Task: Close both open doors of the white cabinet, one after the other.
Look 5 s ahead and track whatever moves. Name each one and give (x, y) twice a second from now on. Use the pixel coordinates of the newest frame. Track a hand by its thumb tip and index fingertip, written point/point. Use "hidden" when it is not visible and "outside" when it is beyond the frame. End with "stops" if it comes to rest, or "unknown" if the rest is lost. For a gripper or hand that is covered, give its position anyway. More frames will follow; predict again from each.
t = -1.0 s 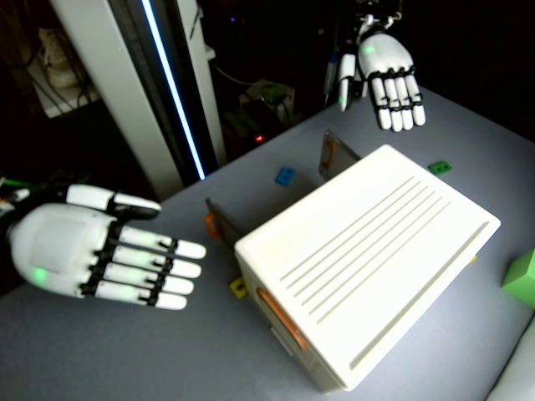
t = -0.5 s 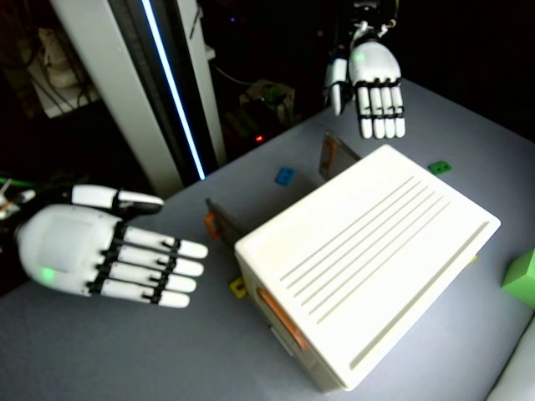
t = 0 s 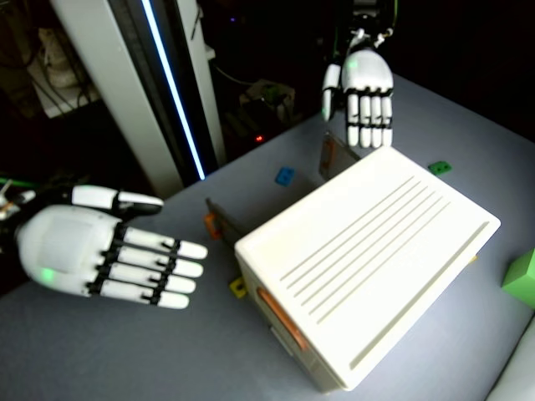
translucent cabinet door with orange handle: (341, 165) (337, 167) (333, 171) (329, 181) (327, 189) hidden hidden hidden hidden hidden hidden
translucent cabinet door with orange handle: (227, 231) (227, 231) (227, 231) (227, 231) (227, 231) (227, 231) (227, 231) (232, 229) (242, 224) (252, 221) (261, 219)
left robot hand: (161, 203)/(206, 252) (162, 203)/(207, 252) (163, 204)/(208, 252) (163, 205)/(208, 253) (163, 204)/(208, 254) (164, 201)/(209, 249) (169, 190)/(217, 230) (176, 181)/(227, 215) (185, 175)/(238, 202) (196, 170)/(251, 193) (210, 168)/(265, 187)
right robot hand: (326, 120)/(353, 146) (321, 124)/(344, 149) (315, 127)/(334, 153) (302, 130)/(317, 159) (299, 138)/(309, 167) (297, 140)/(308, 169) (315, 129)/(333, 157) (337, 119)/(371, 141) (340, 116)/(377, 136) stops

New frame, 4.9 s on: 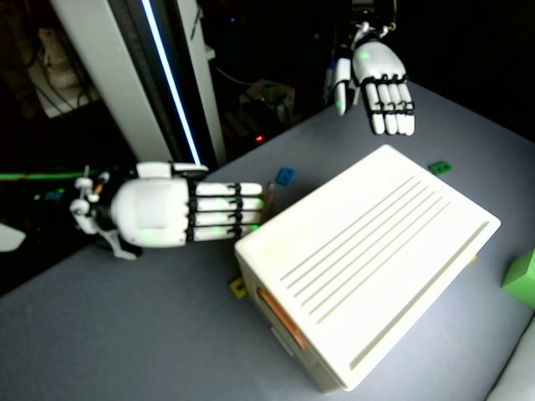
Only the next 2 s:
left robot hand: (207, 169)/(262, 189) (220, 165)/(276, 182) (221, 167)/(277, 184) (197, 165)/(252, 187) (174, 162)/(228, 189)
right robot hand: (341, 114)/(380, 134) (342, 115)/(379, 134) (342, 115)/(378, 134) (345, 112)/(386, 129) (348, 109)/(394, 123)

